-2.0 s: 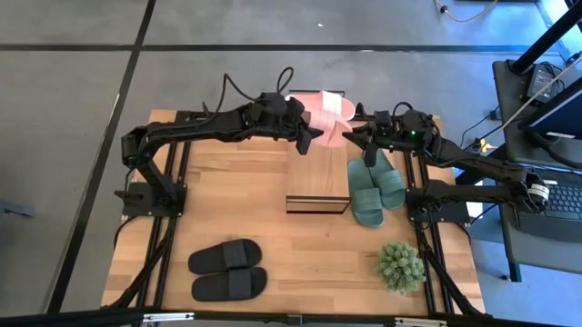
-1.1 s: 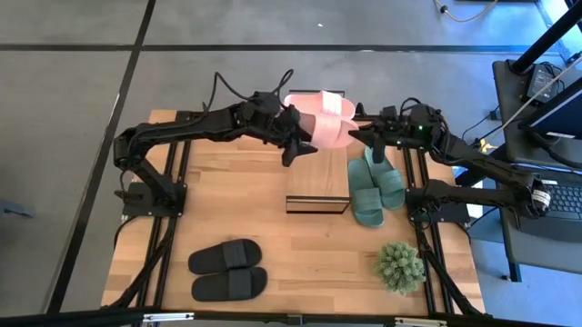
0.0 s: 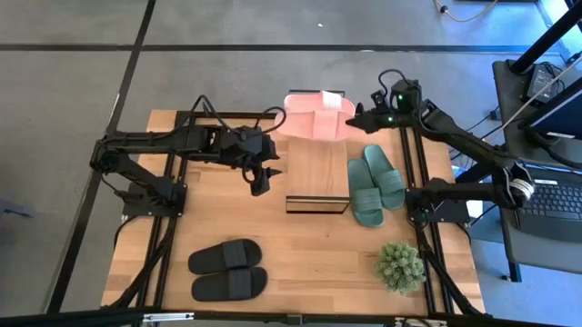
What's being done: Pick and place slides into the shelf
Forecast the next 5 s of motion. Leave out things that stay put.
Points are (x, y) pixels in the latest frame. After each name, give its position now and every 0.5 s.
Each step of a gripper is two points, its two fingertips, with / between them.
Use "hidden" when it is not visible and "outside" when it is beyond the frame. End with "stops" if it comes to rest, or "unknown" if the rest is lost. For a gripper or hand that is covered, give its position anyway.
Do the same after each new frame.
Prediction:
robot's right gripper: (347, 121)/(348, 121) (353, 121)/(354, 121) (354, 125)/(355, 126) (351, 126)/(352, 126) (351, 126)/(353, 126) (351, 126)/(353, 126) (351, 125)/(355, 125) (353, 117)/(360, 115) (377, 128)/(386, 121) (366, 141)/(375, 133) (359, 140)/(367, 133)

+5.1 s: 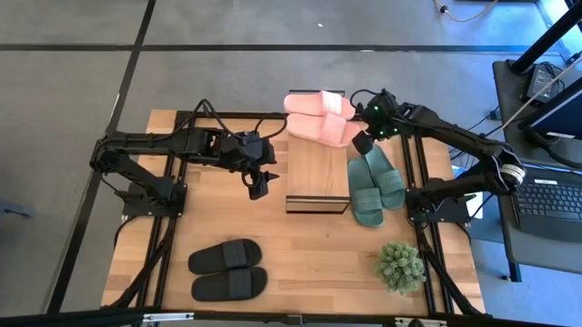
robot's right gripper: (357, 140)/(366, 132) (355, 138)/(363, 130) (354, 136)/(362, 129) (355, 138)/(364, 131) (357, 138)/(366, 131) (356, 132)/(366, 125) (355, 131)/(364, 124) (352, 133)/(361, 126) (357, 130)/(367, 123) (333, 151)/(336, 140) (316, 162)/(321, 150)

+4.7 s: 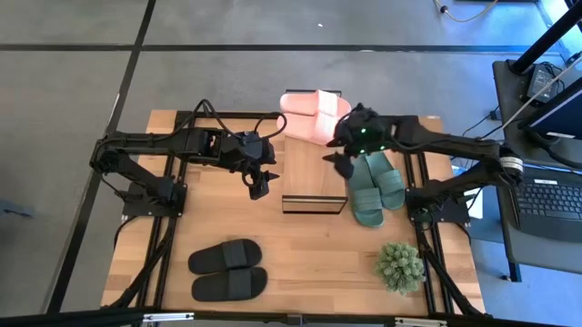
robot's left gripper: (275, 163)/(278, 176) (274, 164)/(277, 176) (273, 164)/(275, 176) (273, 164)/(276, 176) (270, 166)/(273, 178) (265, 186)/(266, 199) (244, 210)/(250, 220) (230, 233)/(239, 240) (221, 242)/(231, 244) (223, 252)/(232, 253) (229, 249)/(237, 251)
robot's right gripper: (324, 159)/(327, 147) (315, 160)/(319, 149) (317, 152)/(322, 141) (315, 156)/(321, 144) (318, 152)/(323, 140) (363, 160)/(368, 148) (379, 164)/(382, 152) stops

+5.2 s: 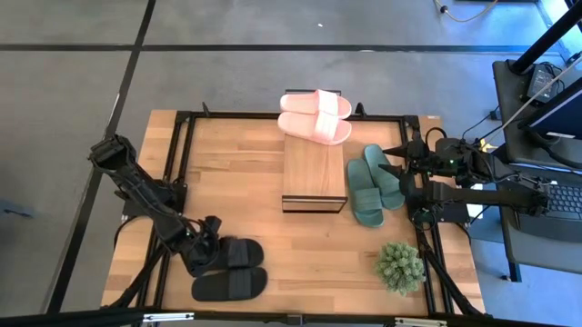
black slide sandal: (227, 254) (228, 252) (235, 220) (249, 171) (286, 157) (310, 150) (316, 148) (316, 147) (316, 147) (316, 149) (320, 152)
robot's left gripper: (232, 246)/(240, 247) (238, 244)/(238, 244) (243, 219)/(243, 219) (250, 167)/(250, 167) (293, 154)/(293, 154) (320, 148)/(320, 148) (321, 144)/(321, 144) (321, 144)/(321, 144) (321, 144)/(322, 145) (322, 150)/(324, 154) (310, 153)/(311, 162)
robot's right gripper: (379, 166)/(382, 153) (379, 166)/(382, 153) (379, 166)/(382, 153) (378, 165)/(382, 152) (376, 157)/(379, 145) (362, 157)/(365, 148) (353, 157)/(355, 148) (344, 162)/(346, 155) (345, 162)/(345, 160) (347, 162)/(348, 161) (356, 164)/(356, 162)

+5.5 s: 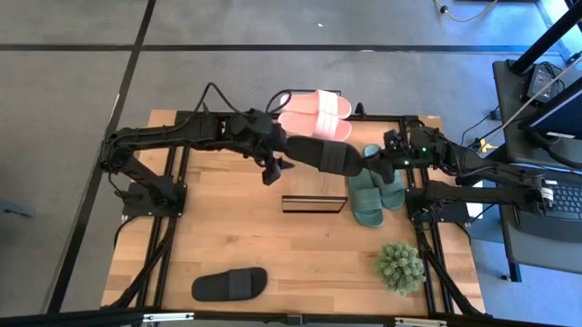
black slide sandal: (324, 155) (317, 153) stops
robot's left gripper: (292, 154)/(293, 167) (279, 160)/(281, 174) (278, 166)/(279, 180) stops
robot's right gripper: (357, 163)/(357, 162) (347, 157)/(348, 157) (342, 157)/(342, 157) (344, 159)/(344, 158) (346, 158)/(346, 158) (345, 157)/(348, 156) (345, 157)/(349, 155) (350, 158)/(350, 152) (339, 178)/(338, 168) (330, 179)/(332, 167) (321, 188)/(322, 176)

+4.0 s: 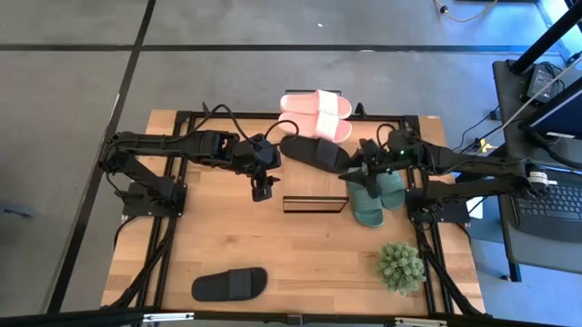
robot's right gripper: (339, 178)/(338, 168) (330, 179)/(332, 167) (321, 188)/(322, 176) (324, 180)/(327, 168) (325, 177)/(327, 165) (325, 174)/(327, 162) (327, 175)/(329, 163) (340, 159)/(344, 147) (336, 160)/(340, 148) (334, 160)/(338, 148) (346, 154)/(351, 143)

